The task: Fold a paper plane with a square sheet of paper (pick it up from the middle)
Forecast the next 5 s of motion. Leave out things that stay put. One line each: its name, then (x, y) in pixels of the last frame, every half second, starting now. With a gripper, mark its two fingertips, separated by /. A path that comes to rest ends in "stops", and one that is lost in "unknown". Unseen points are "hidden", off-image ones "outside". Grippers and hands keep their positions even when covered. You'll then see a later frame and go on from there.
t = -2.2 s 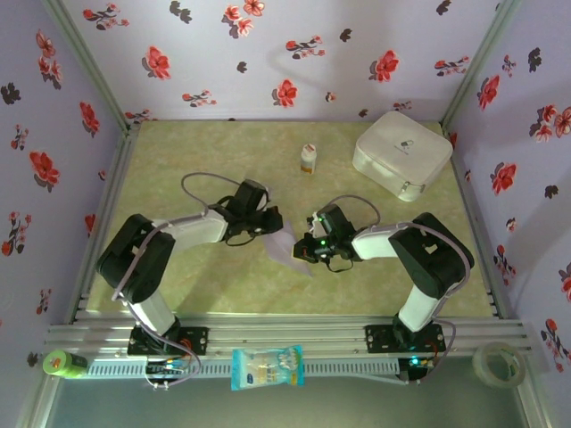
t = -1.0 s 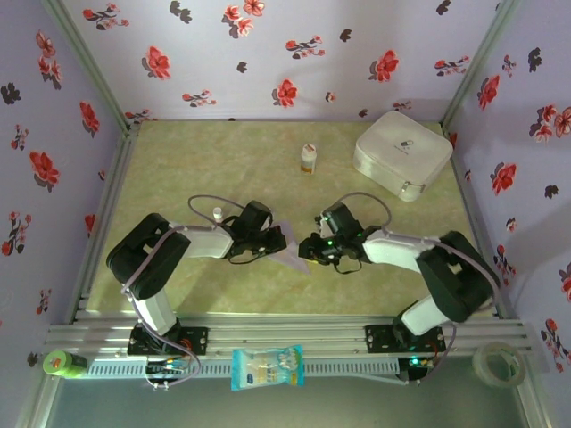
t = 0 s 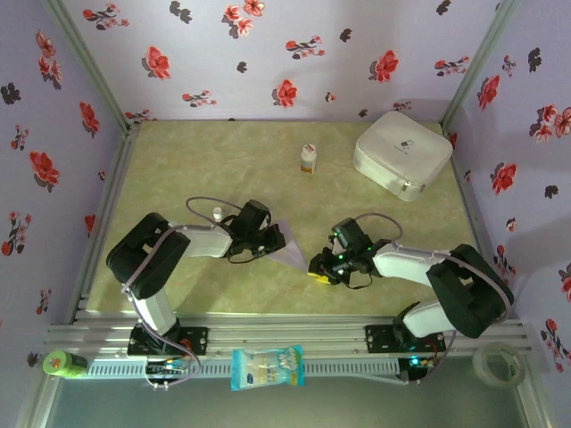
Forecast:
lavender folded paper: (286, 246) (286, 245) (286, 245) (285, 244) (286, 244) (301, 227) (308, 223) (313, 222) (305, 232) (299, 239) (299, 239)
robot's left gripper: (284, 244)/(284, 244) (284, 244)/(284, 244) (284, 243)/(284, 243) (284, 242)/(284, 242) (284, 242)/(284, 242) (278, 224)/(284, 221) (237, 209)/(246, 205) (216, 216)/(225, 212) (212, 221)/(223, 215) (231, 224)/(240, 220) (245, 226)/(252, 223)
robot's right gripper: (309, 272)/(316, 276) (306, 267)/(311, 271) (304, 264)/(309, 268) (305, 262)/(309, 266) (308, 264)/(309, 265) (315, 251)/(316, 252) (348, 221)/(348, 221) (335, 238)/(335, 238) (298, 268)/(304, 259) (304, 244)/(309, 244) (294, 249)/(299, 251)

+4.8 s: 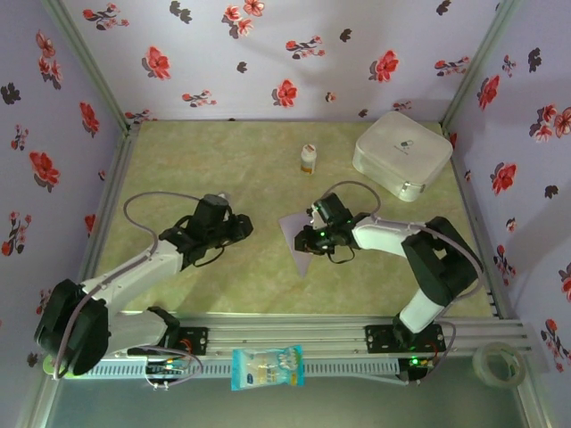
robot's left gripper: (241, 227)/(249, 224) (248, 225)/(256, 222) (271, 225)/(273, 223) (286, 234)/(287, 234) (287, 234)/(287, 234) (287, 235)/(287, 235) (287, 236)/(287, 235) (287, 236)/(287, 236) (287, 236)/(287, 236) (284, 236)/(288, 234) (290, 236)/(299, 236)
robot's right gripper: (296, 247)/(301, 248) (294, 250)/(297, 251) (288, 252)/(290, 253) (288, 250)/(291, 253) (314, 232)/(321, 238) (313, 241)/(320, 247) (309, 236)/(315, 242) (307, 231)/(312, 236) (306, 230)/(311, 234) (309, 233)/(309, 234) (315, 226)/(315, 226)

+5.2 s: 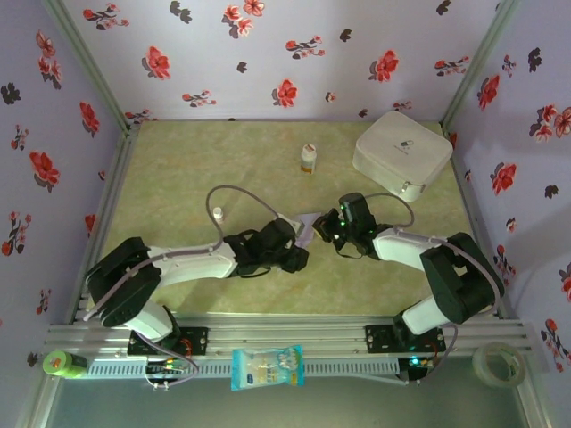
robot's left gripper: (294, 252)/(305, 255) (289, 250)/(302, 257) (288, 251)/(298, 257) (289, 251)/(294, 254) (292, 252)/(292, 253) (299, 253)/(299, 253) (303, 256)/(303, 256) (308, 254)/(308, 254) stops
robot's right gripper: (314, 226)/(314, 226) (315, 226)/(315, 226) (315, 226)/(315, 226) (316, 226)/(316, 226) (320, 222)/(324, 228) (338, 224)/(345, 232) (335, 226)/(342, 233) (324, 230)/(329, 234) (318, 236)/(319, 237) (311, 237)/(311, 237) (310, 234)/(310, 234)

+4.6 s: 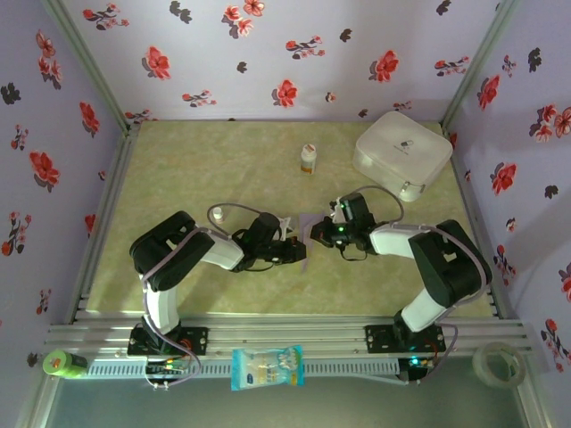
robot's left gripper: (309, 254)/(309, 254) (307, 254)/(307, 254) (307, 253)/(307, 253) (306, 253)/(306, 253) (306, 253)/(306, 253) (304, 255)/(307, 254) (302, 258)/(304, 258) (301, 262)/(301, 262) (298, 265)/(300, 264) stops

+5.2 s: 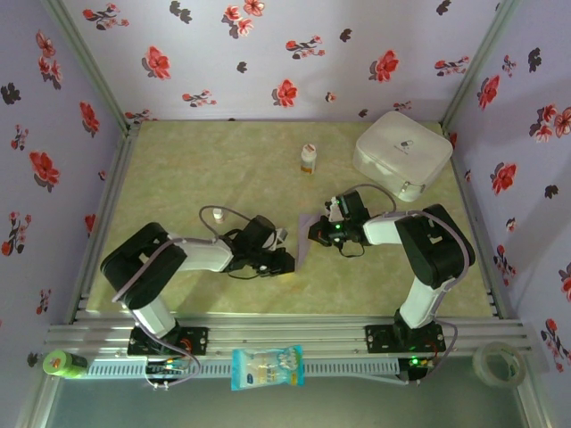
robot's left gripper: (293, 270)/(296, 269) (312, 248)/(312, 248) (305, 261)/(305, 261) (299, 267)/(299, 267) (297, 266)/(297, 266) (313, 243)/(313, 243) (304, 249)/(304, 249) (301, 253)/(301, 253) (298, 259)/(298, 259) stops
robot's right gripper: (308, 237)/(308, 237) (308, 237)/(308, 237) (308, 238)/(308, 238) (308, 238)/(308, 238) (308, 237)/(308, 238) (308, 237)/(308, 238) (307, 237)/(308, 238) (313, 224)/(317, 226) (308, 236)/(309, 236) (304, 236)/(304, 236) (319, 225)/(320, 225)

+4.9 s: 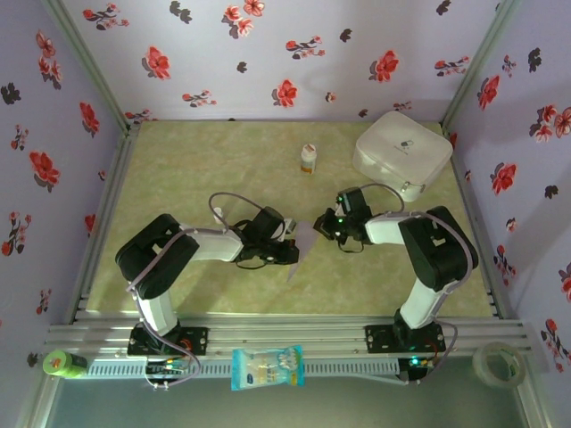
robot's left gripper: (298, 259)/(298, 259) (300, 261)/(300, 261) (300, 261)/(300, 261) (299, 262)/(299, 262) (314, 251)/(314, 251) (299, 268)/(300, 268) (291, 276)/(292, 276) (310, 254)/(312, 254) (306, 267)/(307, 267) (288, 283)/(289, 283) (277, 266)/(278, 266)
robot's right gripper: (315, 227)/(316, 228) (323, 220)/(324, 221) (306, 229)/(307, 229) (310, 238)/(310, 238) (310, 238)/(310, 238) (311, 238)/(311, 238) (311, 237)/(311, 237) (312, 237)/(312, 237) (312, 237)/(312, 237) (313, 238)/(313, 238) (311, 233)/(313, 235)

